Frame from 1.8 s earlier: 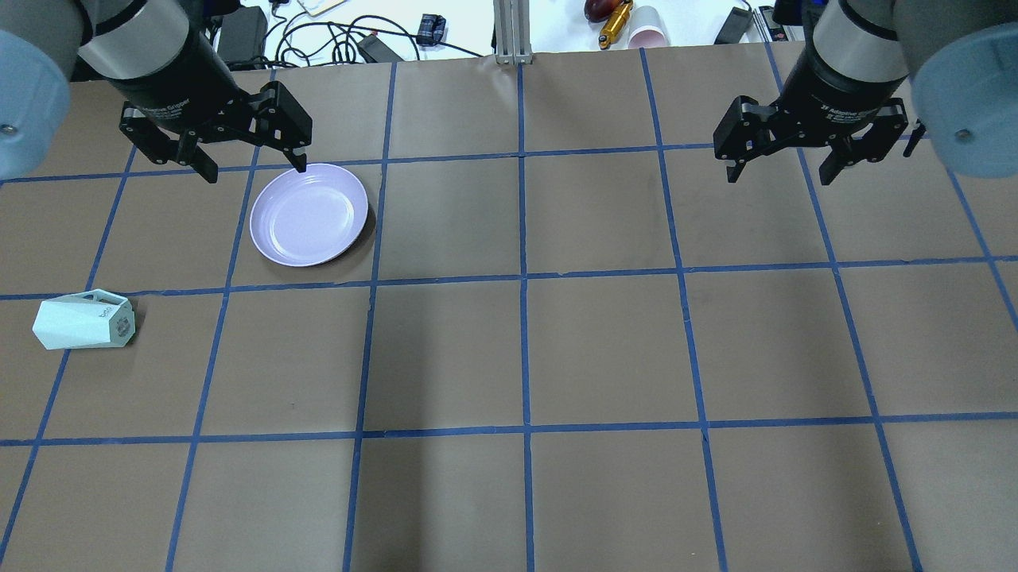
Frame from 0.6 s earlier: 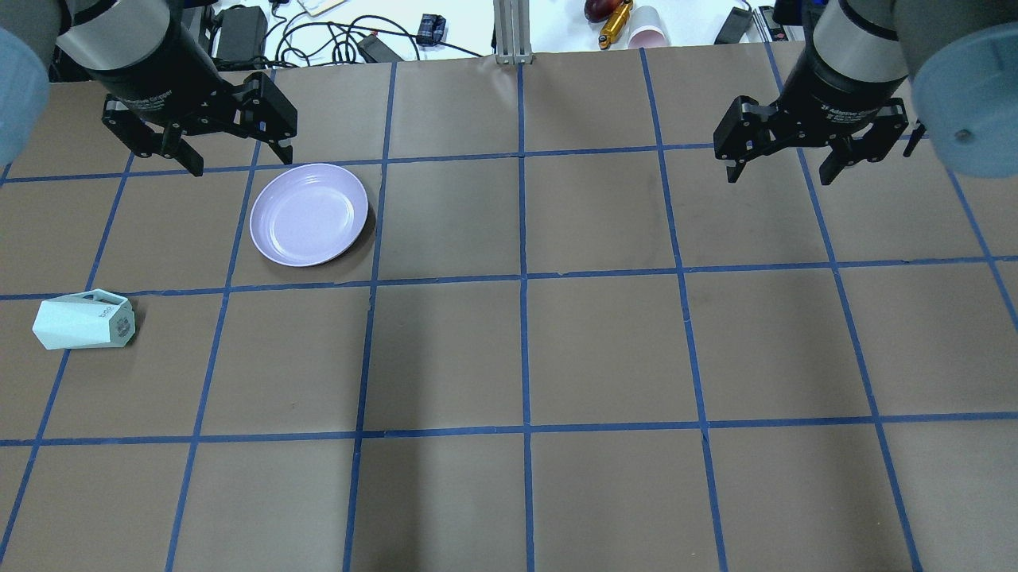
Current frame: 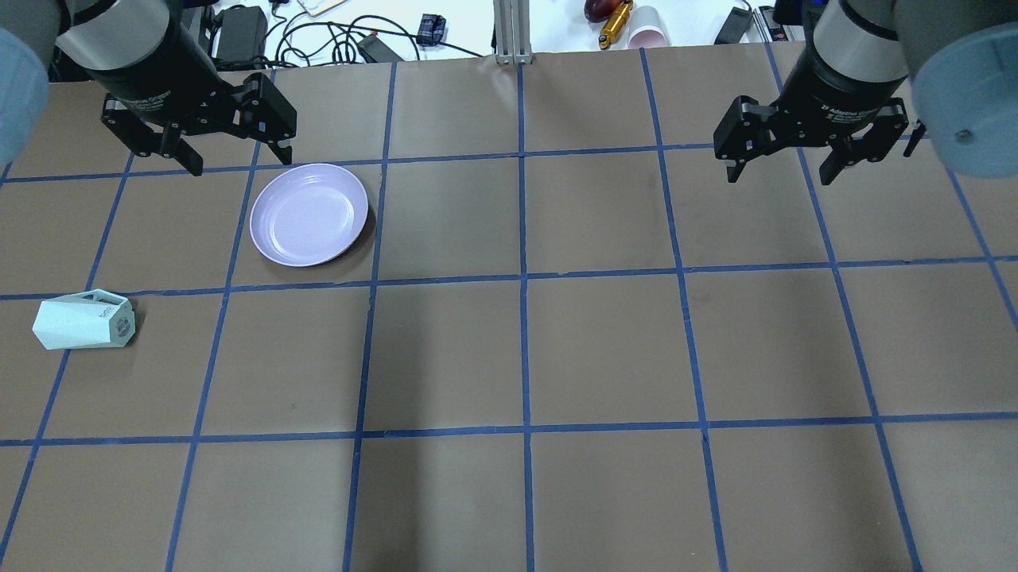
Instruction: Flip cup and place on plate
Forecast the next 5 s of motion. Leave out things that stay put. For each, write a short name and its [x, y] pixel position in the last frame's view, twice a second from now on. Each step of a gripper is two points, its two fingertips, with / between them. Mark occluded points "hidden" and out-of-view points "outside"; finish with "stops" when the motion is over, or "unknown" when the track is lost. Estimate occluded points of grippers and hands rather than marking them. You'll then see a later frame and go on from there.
left gripper: [199, 173]/[288, 162] [151, 173]/[240, 163] [103, 174]/[190, 165] [39, 188]/[122, 180] [0, 197]/[81, 189] outside outside outside outside outside outside

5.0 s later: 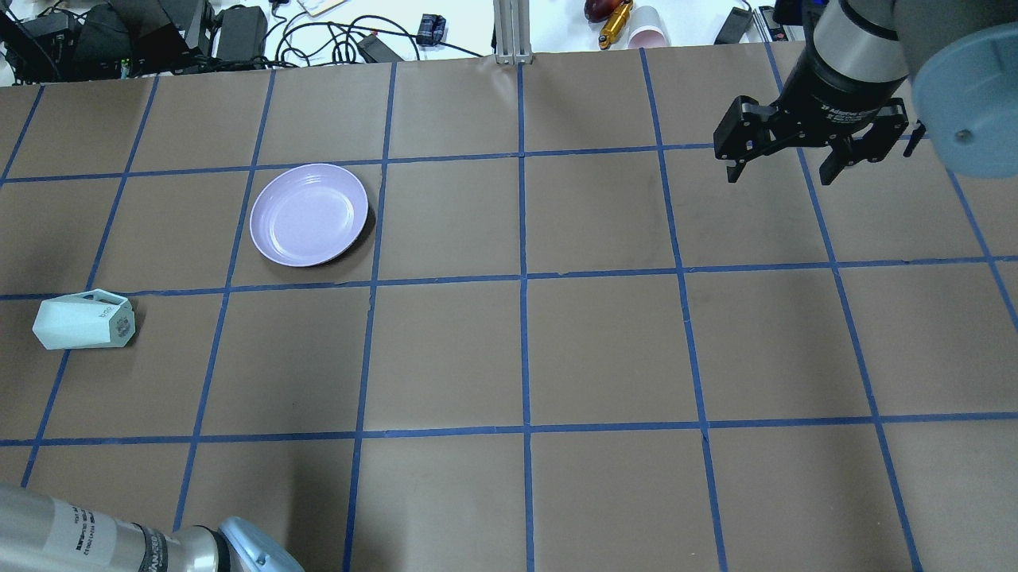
left gripper: outside outside [3, 316]/[8, 296] [12, 317]/[15, 296] [31, 319]/[29, 297] [49, 321]/[43, 299] [56, 321]/[50, 300] [62, 321]/[58, 302] [69, 321]/[65, 303] [77, 320]/[75, 306] [82, 316]/[81, 308]

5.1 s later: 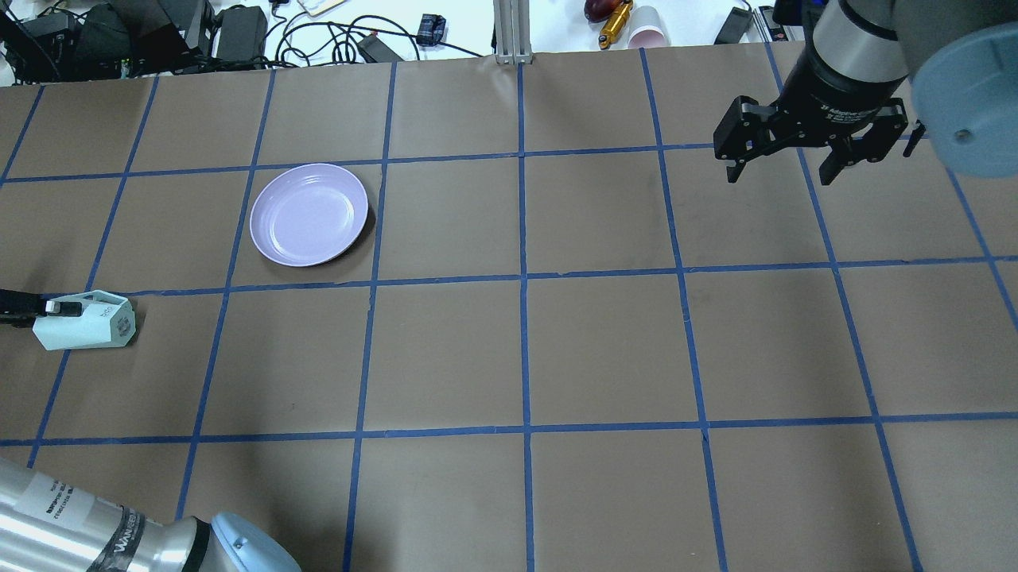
mint green faceted cup: [84, 321] [86, 318] [86, 308] [85, 304] [85, 300] [87, 287] [92, 266] [97, 246] [114, 219] [158, 182] [198, 167]
left gripper: [83, 315]/[83, 308] [85, 314]/[85, 308] [86, 310]/[86, 303] [85, 306]/[85, 300] [85, 303]/[85, 297] [88, 289]/[88, 283] [93, 266]/[94, 260] [99, 245]/[100, 238] [120, 213]/[121, 207] [169, 172]/[173, 165] [213, 158]/[219, 153]

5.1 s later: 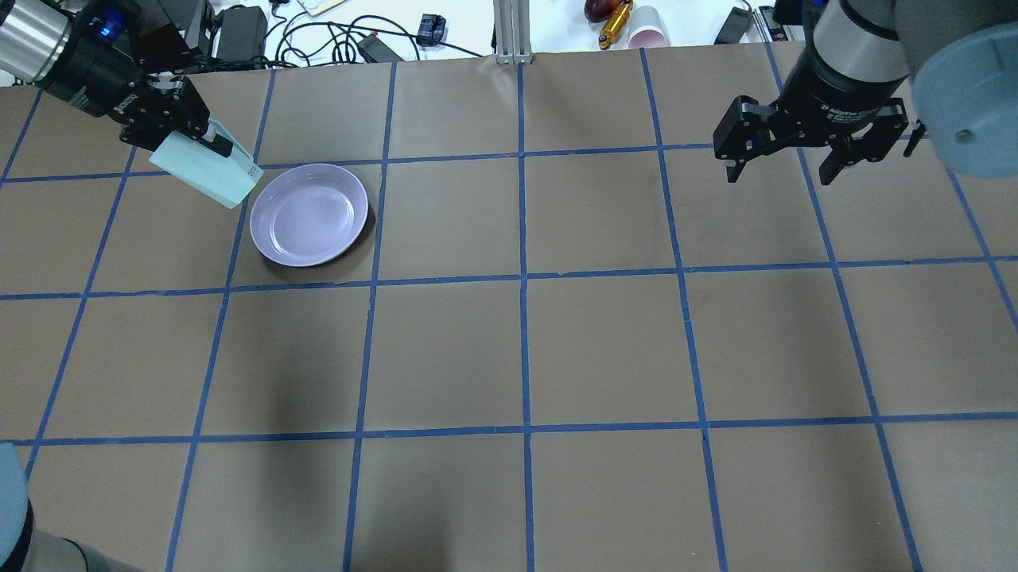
mint green faceted cup: [208, 164] [231, 167] [253, 171] [269, 179] [276, 186] [280, 185] [283, 184] [290, 197] stops
left gripper: [224, 156]/[231, 151] [249, 165]/[257, 161] [274, 174]/[283, 171] [290, 184]/[299, 184] [296, 192]/[305, 192] [299, 192]/[308, 192] [302, 192]/[311, 192] [309, 205]/[318, 205] [310, 210]/[321, 210] [301, 209]/[330, 212] [286, 204]/[340, 210]

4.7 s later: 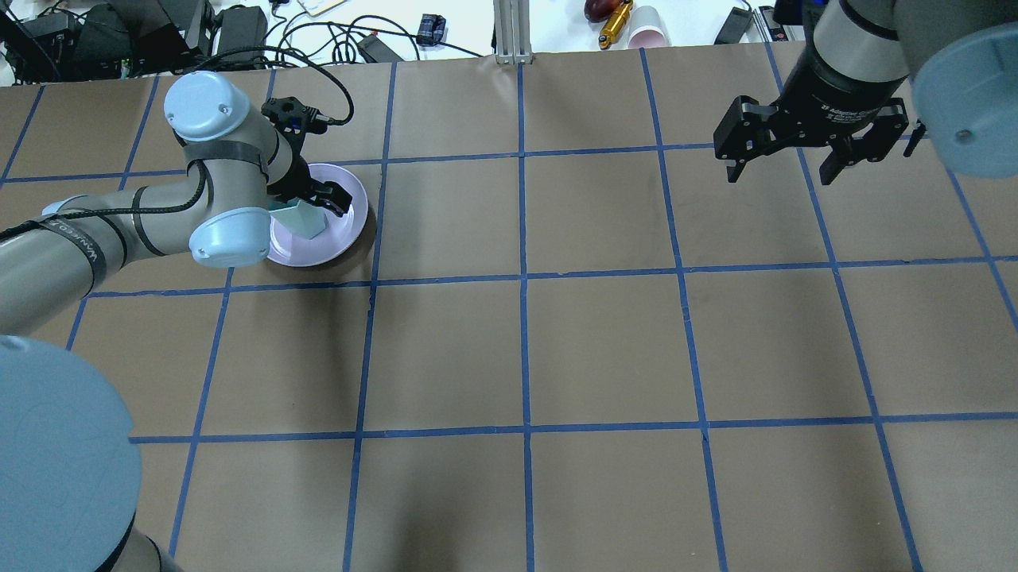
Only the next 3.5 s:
left gripper: [291, 208]/[340, 214] [283, 201]/[339, 207] [261, 184]/[326, 187] [249, 160]/[320, 159] [241, 153]/[318, 151] [221, 165]/[306, 161] [211, 192]/[299, 186] [209, 195]/[298, 185]

